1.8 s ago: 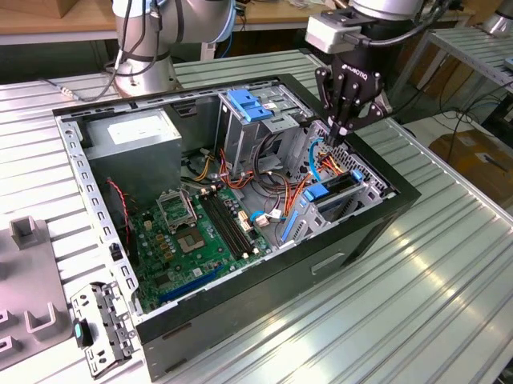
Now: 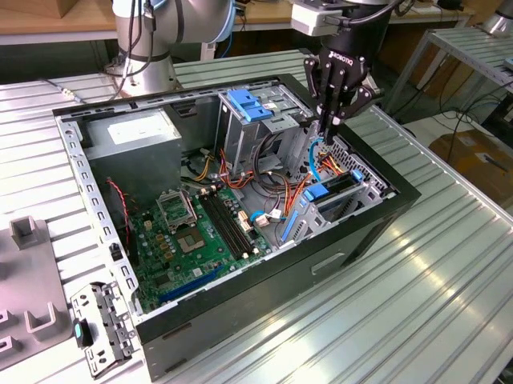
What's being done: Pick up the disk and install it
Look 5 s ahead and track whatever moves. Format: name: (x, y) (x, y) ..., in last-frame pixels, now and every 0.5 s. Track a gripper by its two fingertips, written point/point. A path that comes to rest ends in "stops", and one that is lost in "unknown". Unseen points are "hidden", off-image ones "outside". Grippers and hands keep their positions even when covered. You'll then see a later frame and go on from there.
gripper: (325, 130)/(332, 134) (326, 133)/(332, 137) (326, 136)/(336, 142) (328, 140)/(337, 145) (331, 145)/(334, 147) (331, 149)/(334, 150) (327, 151)/(330, 153) (320, 154)/(323, 156) stops

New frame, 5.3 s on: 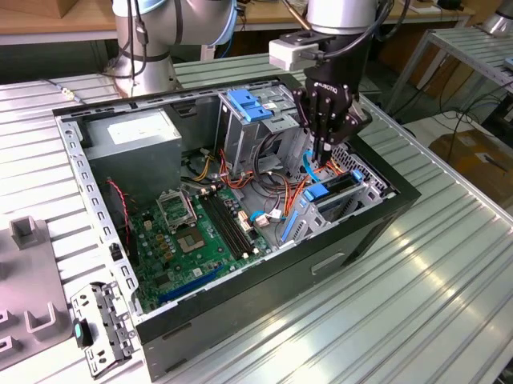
gripper: (322, 158)/(325, 160) (325, 159)/(327, 161) (328, 159)/(331, 161) (329, 161)/(332, 164) (333, 165)/(336, 168) (334, 165)/(337, 168) (337, 167)/(339, 170) (337, 169)/(339, 172) stops

